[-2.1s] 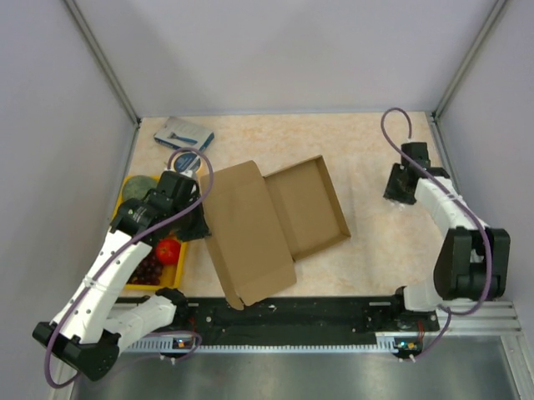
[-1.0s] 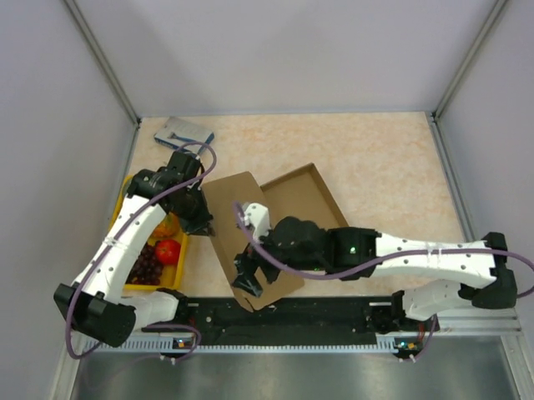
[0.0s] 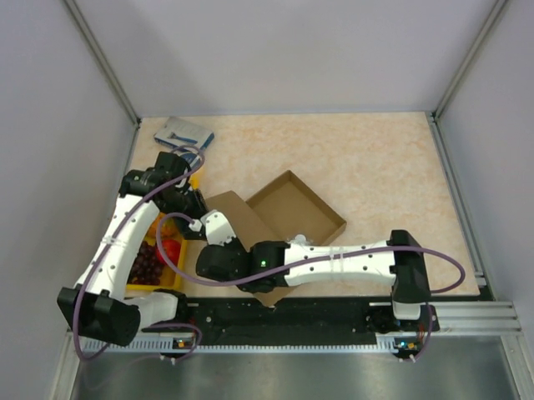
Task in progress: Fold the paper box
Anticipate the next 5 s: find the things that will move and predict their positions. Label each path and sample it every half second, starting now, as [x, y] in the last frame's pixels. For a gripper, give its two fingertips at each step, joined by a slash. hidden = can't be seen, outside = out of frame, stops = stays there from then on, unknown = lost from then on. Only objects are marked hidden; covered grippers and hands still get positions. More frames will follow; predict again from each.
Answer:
brown cardboard box: [271, 237] [284, 223] [289, 213] [285, 212] [285, 213] [285, 214] [286, 214] [287, 214] [290, 215] stops
robot's left gripper: [207, 238]/[218, 231] [182, 206]/[207, 202] [219, 216]/[237, 216] [266, 215]/[281, 217] [276, 215]/[295, 218] [282, 233]/[299, 260] [288, 218]/[302, 235] [283, 219]/[290, 227] [258, 204]/[284, 226] [240, 224]/[264, 242] [239, 226]/[260, 245]
robot's right gripper: [226, 256]/[226, 256] [246, 220]/[246, 220] [288, 194]/[288, 194] [305, 198]/[305, 198] [308, 205]/[308, 205] [307, 210]/[307, 210] [301, 208]/[301, 209] [302, 183]/[323, 201] [339, 171]/[362, 175] [307, 189]/[315, 196] [309, 198]/[309, 198]

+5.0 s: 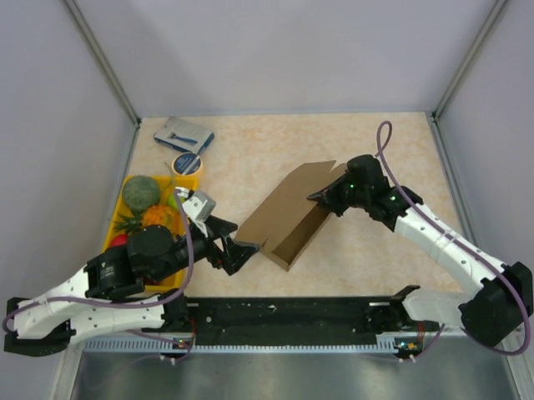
brown cardboard box: [294, 213] [296, 211] [297, 208] [298, 208] [298, 207] [298, 205] [298, 200] [298, 197] stops
robot's left gripper: [239, 226]/[259, 245] [204, 229]/[228, 238] [212, 227]/[240, 234] [225, 210]/[250, 217] [226, 196]/[249, 202] [240, 192]/[251, 197] [242, 189]/[245, 190] [243, 190]/[245, 191] [242, 190]/[245, 191] [243, 190]/[245, 191] [246, 188]/[249, 188]
robot's right gripper: [309, 198]/[310, 198] [314, 186]/[314, 186] [303, 155]/[315, 180] [295, 158]/[313, 178] [288, 153]/[304, 172] [287, 148]/[302, 167] [307, 141]/[329, 152] [359, 164]/[383, 146] [346, 156]/[358, 135] [338, 154]/[343, 142] [332, 162]/[335, 159]

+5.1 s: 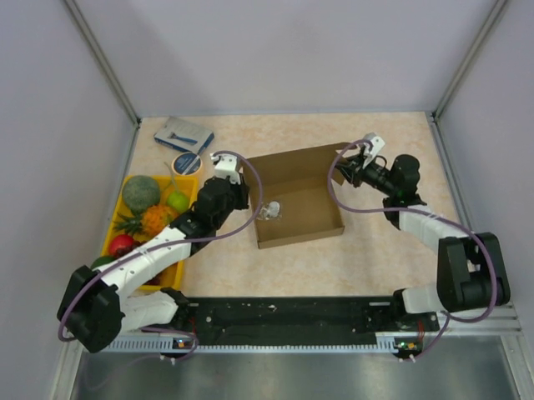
brown cardboard box: [296, 195] [297, 200] [299, 202] [299, 202] [297, 202] [294, 202] [292, 203] stops
robot's left gripper: [246, 187]/[249, 187] [249, 187]/[250, 187] [249, 191]/[257, 192] [248, 194]/[257, 195] [217, 192]/[241, 194] [232, 187]/[250, 195] [221, 178]/[241, 185] [239, 170]/[245, 174] [240, 174]/[245, 177] [238, 180]/[242, 181] [247, 178]/[247, 178]
robot's right gripper: [333, 162]/[335, 160] [332, 170]/[338, 167] [334, 176]/[343, 172] [338, 179]/[345, 176] [334, 183]/[345, 178] [332, 183]/[343, 177] [333, 182]/[342, 177] [332, 183]/[340, 178] [338, 182]/[349, 177] [340, 183]/[343, 181] [338, 179]/[339, 179]

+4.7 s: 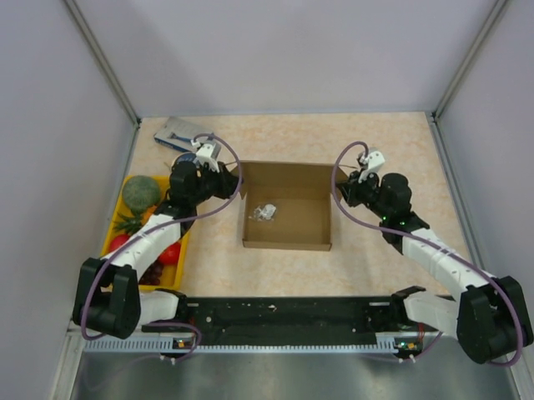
brown cardboard box: [288, 204] [291, 203] [294, 202] [299, 207] [302, 212] [299, 221] [293, 230] [290, 233] [285, 237] stops
small clear plastic bag: [264, 212] [266, 214] [268, 215] [272, 216] [275, 215] [276, 216] [276, 217] [275, 217] hidden hidden hidden
robot's left gripper: [242, 179]/[243, 180] [250, 176]/[251, 176] [252, 179]/[252, 179] [254, 186]/[255, 186] [259, 195]/[259, 195] [259, 206]/[259, 206] [256, 212]/[256, 212] [253, 217]/[254, 217] [239, 238]/[253, 239] [228, 256]/[237, 257] [250, 205]/[259, 204]
robot's right gripper: [337, 182]/[338, 182] [338, 177]/[339, 177] [337, 179]/[338, 179] [340, 187]/[341, 187] [345, 195]/[346, 195] [340, 215]/[354, 214] [334, 202]/[355, 202] [274, 211]/[288, 221] [269, 220]/[276, 228] [269, 222]/[276, 229] [271, 227]/[279, 232]

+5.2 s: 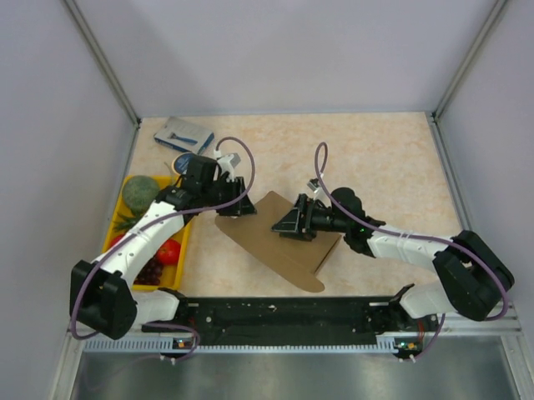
brown cardboard box: [282, 240] [281, 241] [281, 243] [280, 247] [281, 250] [281, 251] [279, 251] [280, 250] [282, 253] [282, 250] [284, 248]
robot's left gripper: [248, 212]/[256, 212] [235, 210]/[251, 211] [244, 226]/[252, 226] [241, 223]/[251, 224] [242, 227]/[253, 228] [243, 227]/[254, 228] [244, 229]/[255, 229] [244, 230]/[254, 230] [243, 235]/[253, 235] [239, 231]/[251, 231] [243, 240]/[247, 240]
robot's right gripper: [271, 228]/[280, 233] [272, 230]/[281, 235] [275, 235]/[283, 240] [282, 238]/[289, 241] [304, 244]/[319, 248] [317, 271]/[334, 280] [304, 262]/[316, 274] [315, 257]/[333, 264] [318, 274]/[336, 278] [321, 266]/[330, 268] [324, 260]/[332, 263]

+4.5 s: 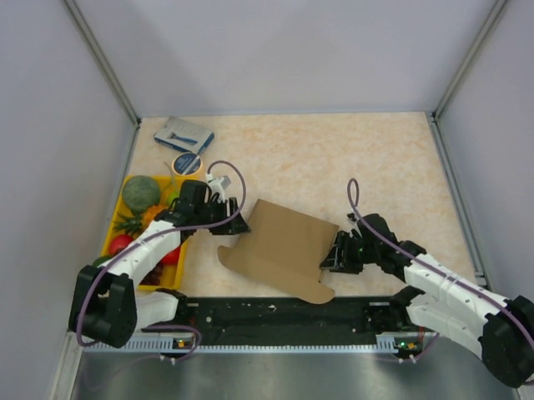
brown cardboard box: [282, 250] [284, 248] [285, 247] [288, 235] [288, 235] [288, 235] [289, 233] [292, 228] [294, 224] [295, 217] [293, 209]
robot's left gripper: [238, 230]/[250, 230] [244, 240]/[247, 239] [241, 240]/[248, 239] [239, 228]/[250, 226] [211, 214]/[228, 210] [199, 220]/[217, 212] [210, 232]/[228, 219] [229, 241]/[241, 227] [238, 232]/[243, 216] [197, 200]/[210, 187] [199, 203]/[215, 198]
robot's right gripper: [321, 265]/[330, 268] [324, 259]/[332, 262] [322, 249]/[332, 251] [321, 230]/[340, 232] [289, 274]/[305, 246] [296, 273]/[297, 252] [302, 262]/[302, 259] [305, 252]/[306, 251] [309, 247]/[309, 247] [312, 229]/[312, 228] [305, 205]/[306, 205]

